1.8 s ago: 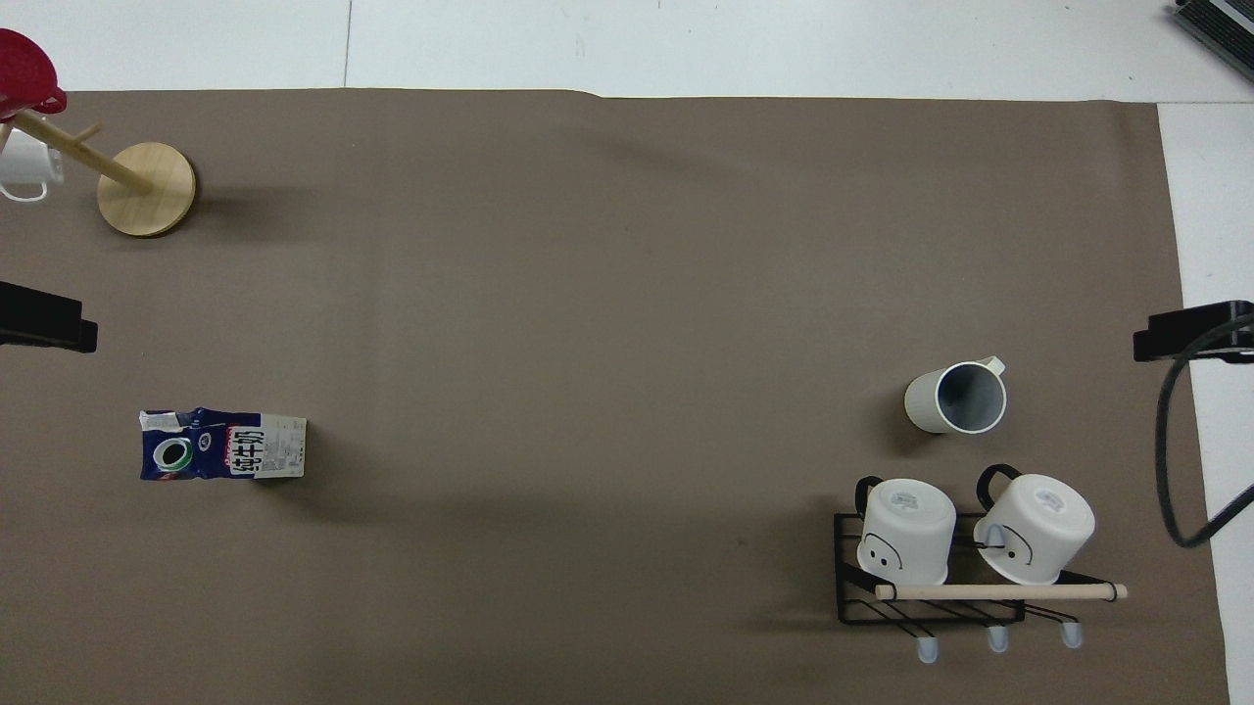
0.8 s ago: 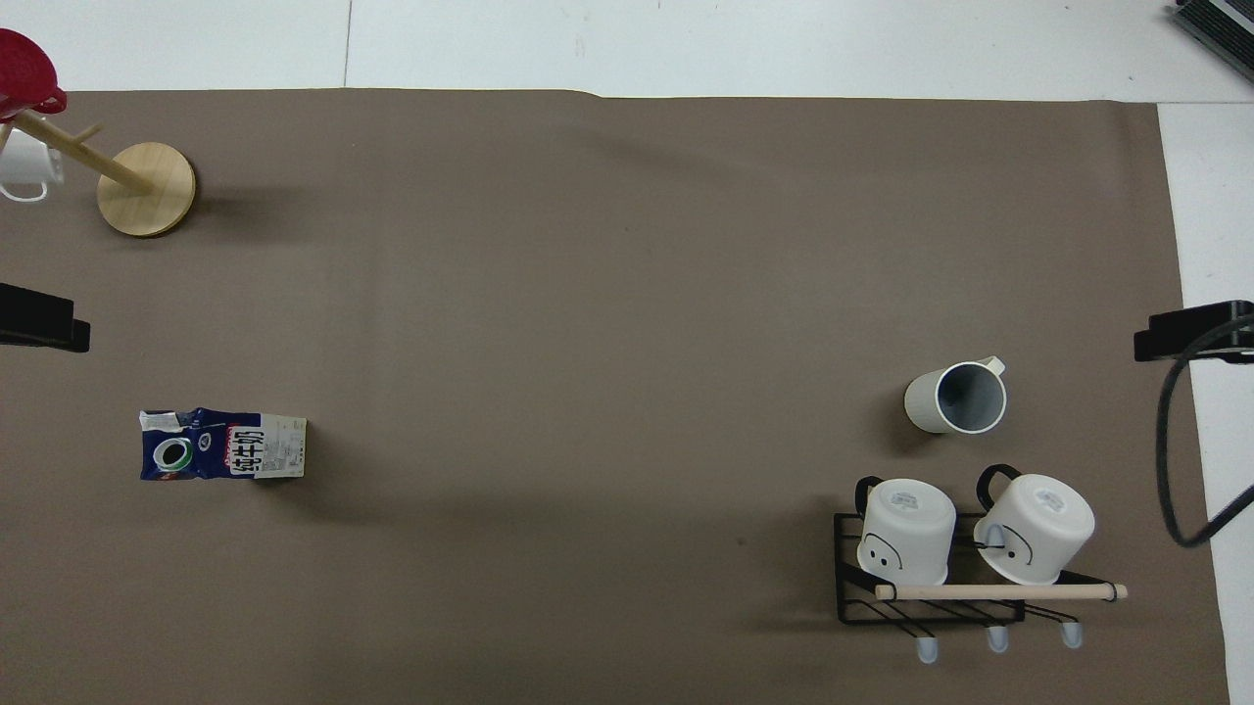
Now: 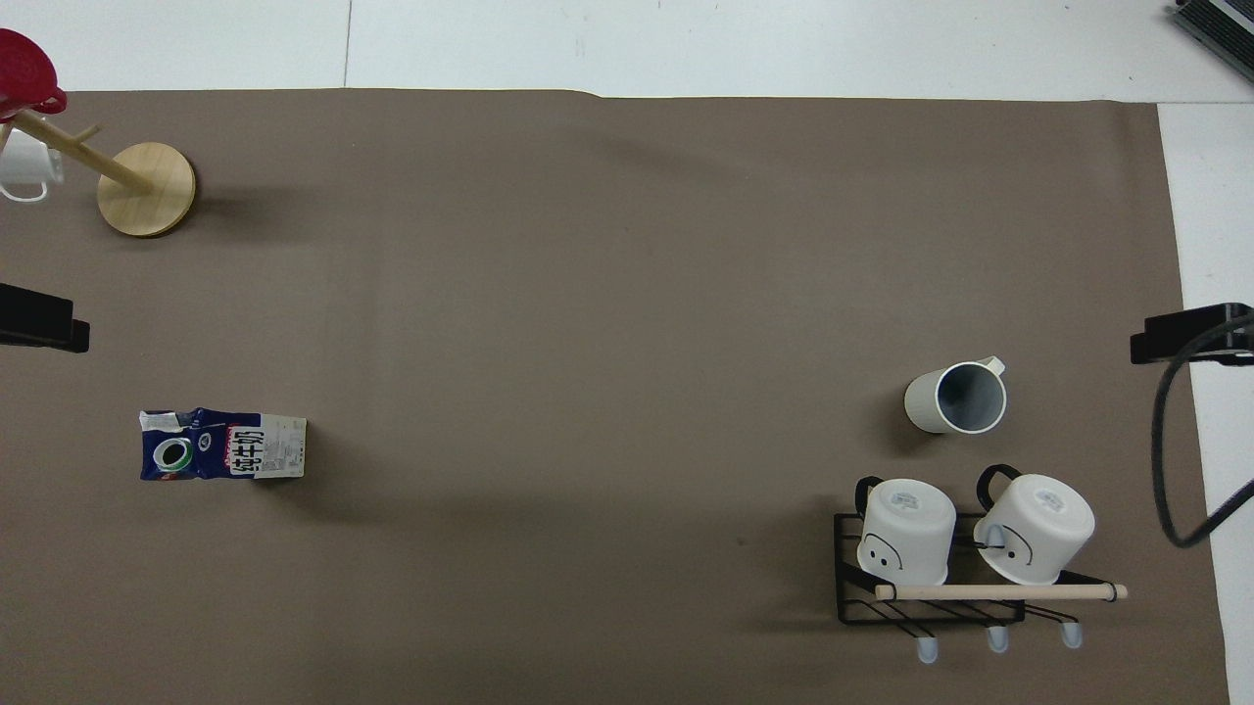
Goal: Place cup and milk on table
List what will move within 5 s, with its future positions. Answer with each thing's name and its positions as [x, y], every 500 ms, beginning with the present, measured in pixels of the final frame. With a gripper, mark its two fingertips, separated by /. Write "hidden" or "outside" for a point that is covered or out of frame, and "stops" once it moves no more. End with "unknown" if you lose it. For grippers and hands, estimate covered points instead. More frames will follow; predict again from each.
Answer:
white cup with grey inside: [956, 398] [956, 398] [956, 398] [956, 398] [956, 398] [956, 398] [956, 398] [955, 389] [936, 369] [875, 367] [811, 372]
robot's left gripper: [68, 338]/outside [68, 338]/outside [67, 340]/outside [66, 345]/outside [39, 346]/outside [38, 347]/outside [87, 414]/outside [130, 421]/[22, 432] [170, 427]/[71, 437] [189, 416]/[95, 424] [203, 415]/[111, 416]
robot's right gripper: outside/[1144, 347] [1194, 336]/[1083, 333] [1102, 348]/[1006, 346] [1013, 361]/[930, 363] [975, 384]/[900, 386] [961, 393]/[890, 394] [936, 395]/[906, 395] [921, 391]/[918, 391] [914, 360]/[911, 360] [831, 357]/[828, 357] [761, 373]/[757, 372]

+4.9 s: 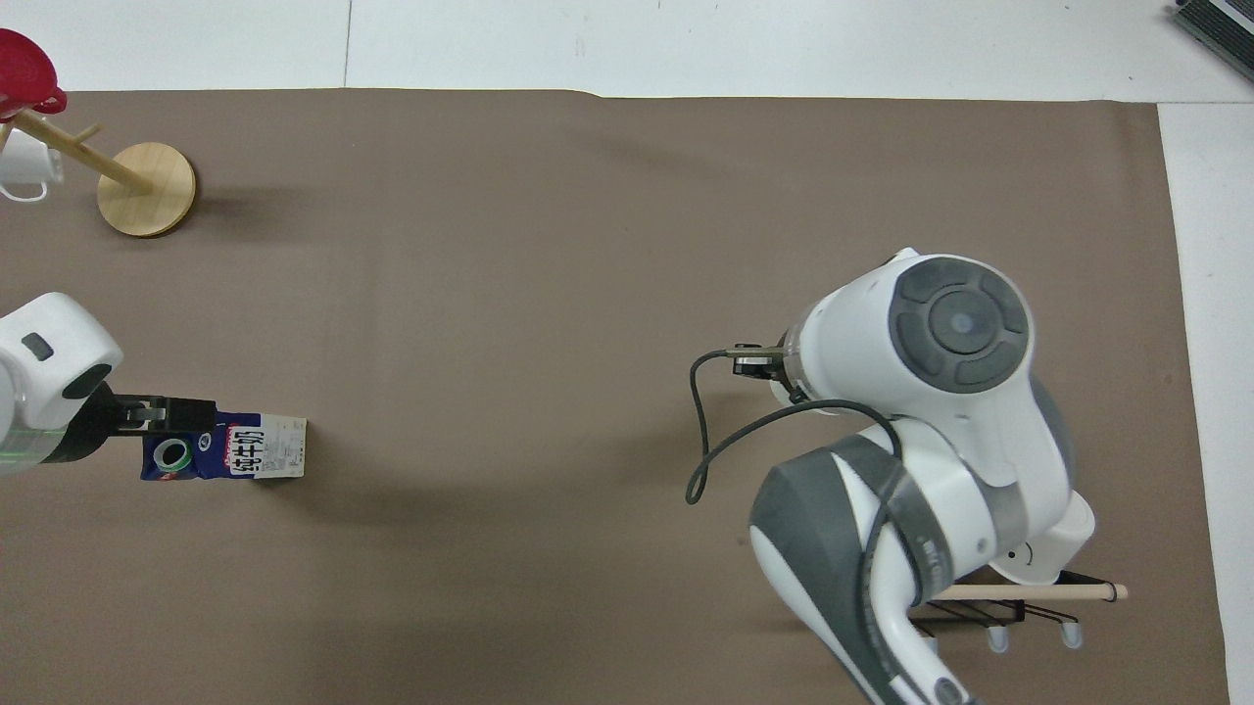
white cup with grey inside: [811, 372] hidden hidden hidden hidden hidden [651, 401] stops
blue milk carton: [223, 445] [223, 445] [223, 445] [223, 445] [223, 445] [227, 434] [286, 404] [433, 382] [496, 378] [521, 385] [519, 384]
robot's left gripper: [200, 414]/[109, 417] [207, 421]/[116, 415] [211, 435]/[121, 428] [218, 455]/[130, 448] [228, 451]/[151, 446] [201, 441]/[163, 439] [290, 400]/[253, 403] [428, 374]/[391, 376] [511, 386]/[476, 390] [526, 378]/[492, 381] [524, 378]/[492, 382]
robot's right gripper: [780, 369]/[777, 369] [658, 375]/[654, 375] [612, 395]/[608, 395] [621, 402]/[618, 401] [631, 403]/[609, 401] [661, 375]/[586, 366] [741, 367]/[656, 359] [854, 369]/[762, 363] [1039, 347]/[940, 342] [1153, 362]/[1049, 358] [1231, 366]/[1114, 361]

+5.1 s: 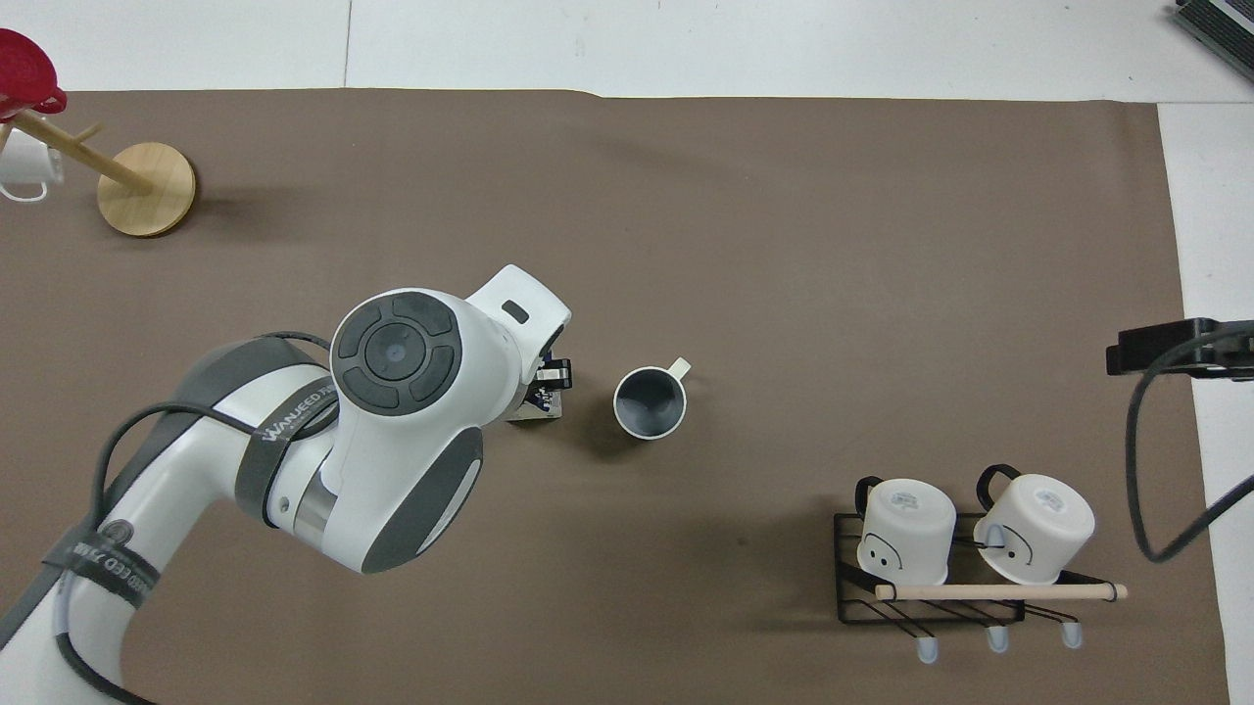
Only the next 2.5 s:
robot's left gripper: [524, 379]/[492, 382] [538, 367]/[456, 376] [452, 383]/[351, 401] [214, 416]/[96, 421] [150, 412]/[28, 422] [152, 409]/[29, 417]
robot's right gripper: [1237, 364]/[1119, 358] outside/[1146, 366] outside/[1154, 368] stops

